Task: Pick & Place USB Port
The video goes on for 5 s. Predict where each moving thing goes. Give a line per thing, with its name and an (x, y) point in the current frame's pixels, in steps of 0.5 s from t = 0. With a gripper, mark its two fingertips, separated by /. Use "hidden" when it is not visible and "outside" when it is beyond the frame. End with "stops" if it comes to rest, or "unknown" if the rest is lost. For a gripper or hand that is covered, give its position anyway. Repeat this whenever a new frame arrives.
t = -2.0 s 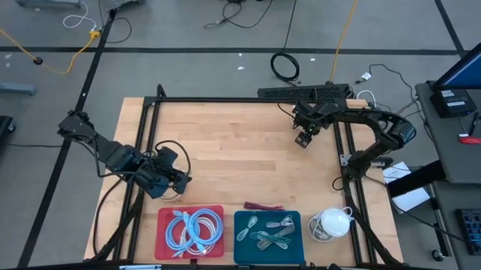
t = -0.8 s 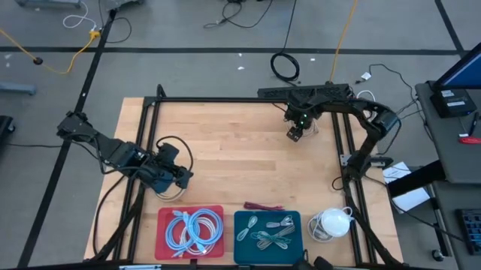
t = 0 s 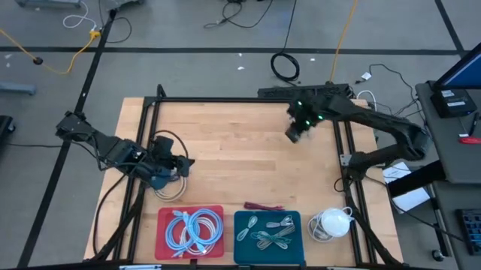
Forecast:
beige coiled cable: (301, 121) (288, 127) (282, 139) (276, 152) (253, 178) (220, 213) (201, 234) stops
robot's left gripper: (186, 158)/(196, 160) (203, 139)/(205, 141) (238, 137)/(228, 137) (272, 151)/(260, 155) (270, 176)/(268, 177) (223, 231)/(224, 231) (198, 239)/(200, 238) (198, 237)/(199, 237) (189, 241)/(199, 240) (189, 224)/(198, 220) (152, 177)/(163, 179)
robot's right gripper: (288, 131)/(288, 131) (293, 132)/(293, 132) (287, 169)/(286, 169) (295, 166)/(294, 166) (304, 165)/(295, 161) (303, 165)/(291, 156) (293, 166)/(284, 157) (291, 170)/(281, 161) (291, 170)/(281, 161) (288, 173)/(279, 164) (284, 170)/(277, 162)

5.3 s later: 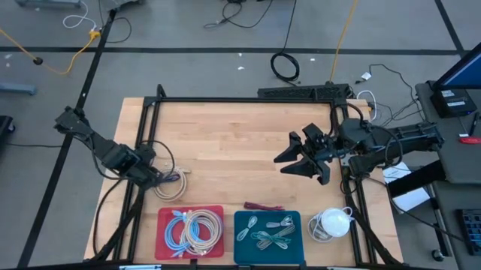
purple bundled cable: (163, 181) (163, 181) (163, 181) (163, 181) (163, 181) (162, 183) (177, 169) (209, 152) (234, 164) (243, 168) (245, 166)
robot's left gripper: (142, 168)/(153, 174) (144, 173)/(153, 180) (150, 177)/(157, 186) (150, 177)/(157, 186) (161, 178)/(167, 188) (158, 176)/(164, 185) (174, 182)/(174, 182) (214, 133)/(214, 133) (238, 163)/(238, 163) (245, 167)/(245, 167) (249, 166)/(249, 166)
robot's right gripper: (281, 170)/(274, 161) (277, 170)/(271, 161) (276, 169)/(271, 161) (276, 168)/(271, 159) (276, 168)/(271, 160) (276, 168)/(271, 160) (275, 169)/(270, 161) (263, 167)/(258, 161) (252, 180)/(247, 176) stops

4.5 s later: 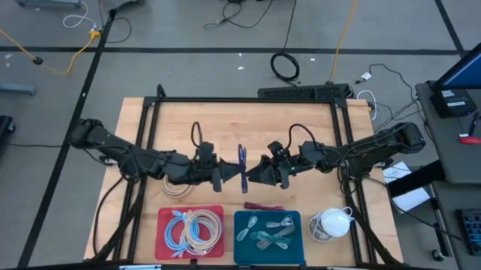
purple bundled cable: (243, 168) (245, 166) (248, 169) (254, 182) (273, 214) (275, 221) (276, 225) stops
robot's left gripper: (245, 167)/(245, 167) (249, 166)/(249, 166) (251, 165)/(251, 165) (244, 160)/(243, 164) (228, 153)/(229, 159) (227, 156)/(229, 161) (227, 156)/(229, 161) (224, 159)/(229, 163) (205, 165)/(213, 170) (181, 169)/(192, 173) (178, 174)/(189, 175)
robot's right gripper: (249, 179)/(246, 175) (250, 179)/(246, 176) (249, 179)/(248, 178) (252, 190)/(252, 190) (276, 221)/(276, 221) (286, 233)/(286, 233) (284, 234)/(283, 227) (266, 202)/(265, 193) (269, 199)/(269, 192) (264, 199)/(264, 192) (257, 192)/(257, 186)

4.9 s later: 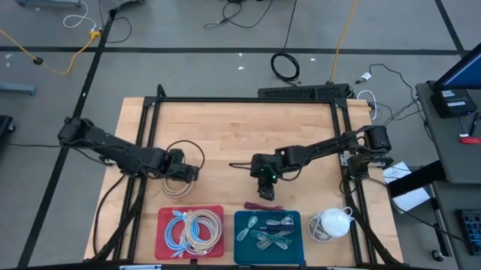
beige coiled cable: (177, 180) (187, 179) (191, 178) (191, 178) (195, 176) (197, 174) (197, 174) (196, 176) (201, 170) (203, 169) (192, 205)
robot's left gripper: (181, 174)/(192, 175) (183, 173)/(194, 172) (190, 169)/(200, 168) (194, 168)/(203, 163) (204, 166)/(213, 165) (184, 162)/(185, 173) (193, 152)/(193, 163) (202, 155)/(200, 166) (199, 161)/(199, 164) (192, 152)/(193, 154) (179, 191)/(180, 193)
robot's right gripper: (257, 192)/(258, 186) (252, 192)/(253, 186) (252, 195)/(253, 189) (250, 194)/(251, 188) (249, 193)/(250, 187) (249, 193)/(250, 186) (248, 191)/(249, 184) (247, 188)/(248, 181) (247, 188)/(248, 181) (245, 187)/(247, 181) (243, 178)/(246, 172)

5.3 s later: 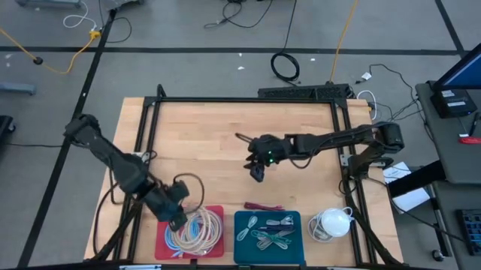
beige coiled cable: (191, 231) (181, 234) (180, 229) stops
maroon bundled cable: (263, 207) (263, 207) (263, 207) (263, 207) (263, 207) (259, 206) (253, 193) (259, 180) (270, 231) (271, 249) (275, 246)
robot's left gripper: (184, 214)/(186, 216) (175, 224)/(176, 225) (167, 214)/(173, 221) (189, 184)/(193, 191) (194, 169)/(200, 174) (195, 171)/(201, 178) (195, 169)/(202, 176) (196, 166)/(203, 172) (208, 168)/(215, 173) (227, 187)/(233, 192) (231, 189)/(236, 195)
robot's right gripper: (244, 167)/(246, 161) (255, 163)/(256, 157) (263, 169)/(264, 162) (258, 172)/(259, 165) (257, 212)/(256, 206) (253, 209)/(252, 203) (250, 192)/(250, 191) (249, 173)/(249, 173) (266, 234)/(266, 234) (262, 247)/(262, 247) (264, 252)/(264, 247)

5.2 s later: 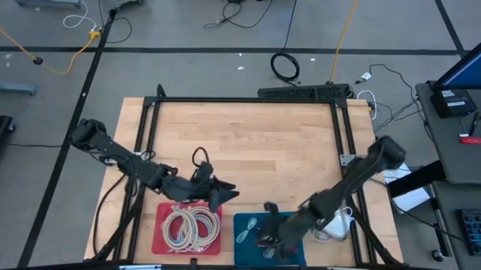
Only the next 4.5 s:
robot's left gripper: (236, 188)/(239, 194) (232, 141)/(230, 149) (197, 133)/(199, 141) (192, 147)/(191, 155) (193, 152)/(194, 159) (191, 148)/(193, 154) (192, 150)/(193, 157) (191, 149)/(193, 157) (192, 151)/(193, 159) (192, 153)/(193, 160)
robot's right gripper: (258, 245)/(257, 239) (278, 155)/(279, 147) (287, 151)/(287, 146) (285, 157)/(285, 153) (288, 159)/(288, 156) (295, 147)/(296, 144) (302, 152)/(303, 149) (304, 154)/(305, 150) stops

